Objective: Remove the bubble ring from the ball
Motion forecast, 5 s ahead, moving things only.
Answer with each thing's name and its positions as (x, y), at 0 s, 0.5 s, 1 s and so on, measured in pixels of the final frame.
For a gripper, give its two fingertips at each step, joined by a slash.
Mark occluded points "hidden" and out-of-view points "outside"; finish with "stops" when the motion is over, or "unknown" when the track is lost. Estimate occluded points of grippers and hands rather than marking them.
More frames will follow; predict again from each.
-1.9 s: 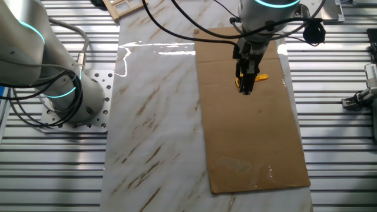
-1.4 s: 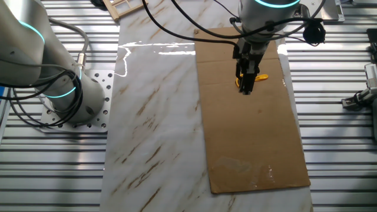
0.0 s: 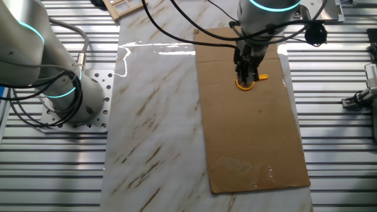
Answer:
gripper: (240, 76)/(240, 78) (240, 77)/(240, 77) (240, 77)/(240, 77) (239, 77)/(239, 77) (240, 77)/(240, 77) (240, 77)/(240, 77) (240, 77)/(240, 77) (244, 72)/(244, 72) (259, 72)/(259, 72) (265, 75)/(265, 75) (264, 74)/(264, 74)

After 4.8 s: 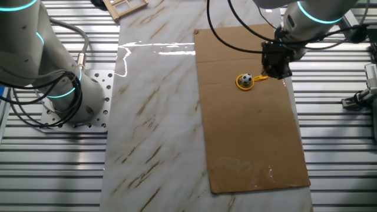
gripper: (264, 75)/(264, 75) (264, 74)/(264, 74) (264, 74)/(264, 74) (265, 72)/(265, 72) (267, 68)/(269, 71) (263, 68)/(268, 82) (262, 68)/(267, 82) (261, 71)/(264, 81) (260, 73)/(264, 83) (259, 73)/(263, 83) (259, 76)/(261, 81)

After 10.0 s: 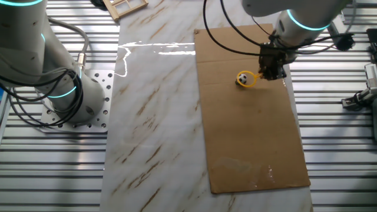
yellow bubble ring: (252, 78) (253, 89) (252, 98) (252, 103) (252, 113) (254, 122) stops
gripper: (262, 74)/(263, 77) (262, 85)/(263, 88) (260, 94)/(261, 97) (260, 94)/(262, 97) (261, 109)/(263, 112) (263, 117)/(265, 120) (264, 115)/(265, 118) (263, 116)/(265, 119) (262, 111)/(265, 116) (256, 103)/(256, 103) (257, 104)/(257, 104)

